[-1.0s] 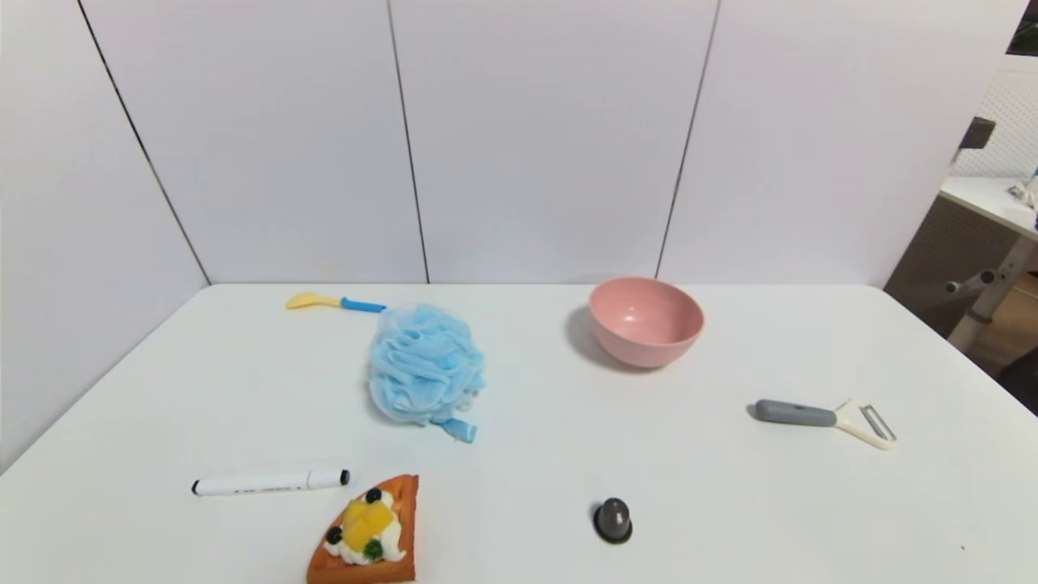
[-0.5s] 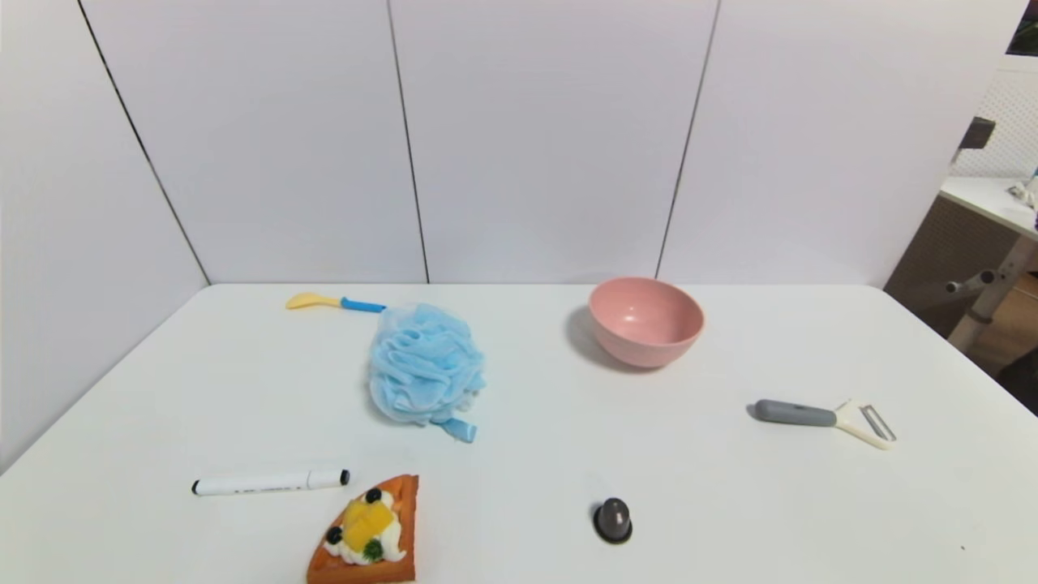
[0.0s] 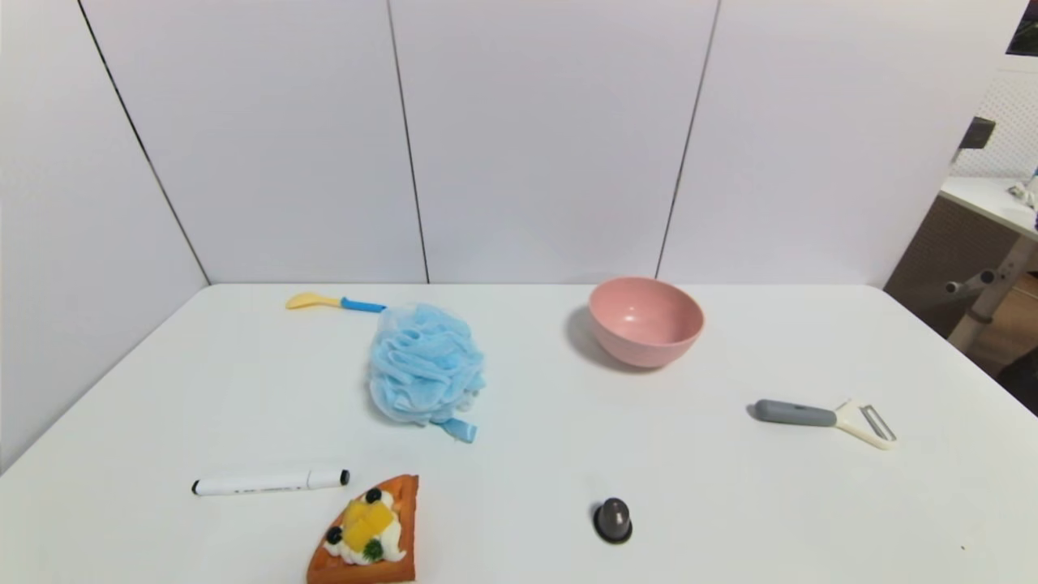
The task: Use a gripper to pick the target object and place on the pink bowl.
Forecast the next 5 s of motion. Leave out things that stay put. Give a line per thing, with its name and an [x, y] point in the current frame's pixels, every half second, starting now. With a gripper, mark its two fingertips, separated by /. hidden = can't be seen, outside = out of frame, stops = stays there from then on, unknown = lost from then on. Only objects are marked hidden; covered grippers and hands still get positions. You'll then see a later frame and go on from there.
blue mesh bath sponge: [427, 367] [427, 367] [427, 367] [427, 367] [428, 367] [432, 368] [438, 374] [435, 370] [445, 347] [512, 316] [588, 284]
robot's left gripper: outside outside outside [63, 393]/[157, 450] [315, 299]/[375, 338] [438, 315]/[486, 349] [441, 334]/[486, 367] [441, 340]/[467, 360] [455, 315]/[469, 325] [521, 227]/[535, 235] [609, 206]/[623, 214]

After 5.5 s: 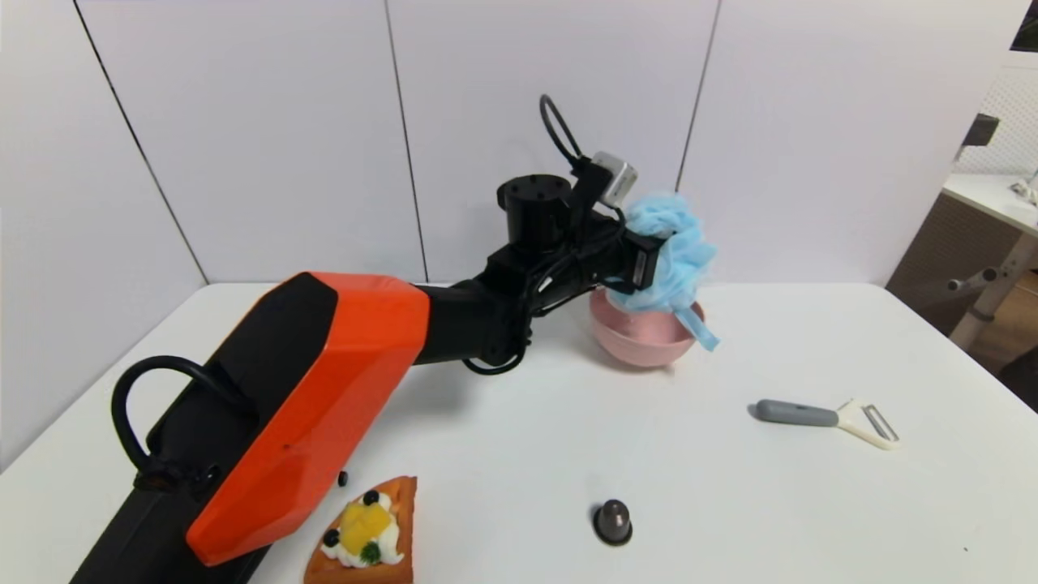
blue mesh bath sponge: [659, 255] [662, 282] [661, 287] [652, 305] stops
robot's left gripper: [651, 210]/[665, 217] [658, 237]/[670, 243] [649, 233]/[681, 250] [641, 220]/[692, 247] [611, 181]/[670, 210] [466, 191]/[529, 230] [202, 331]/[264, 408] outside/[77, 564] outside/[40, 581] outside outside

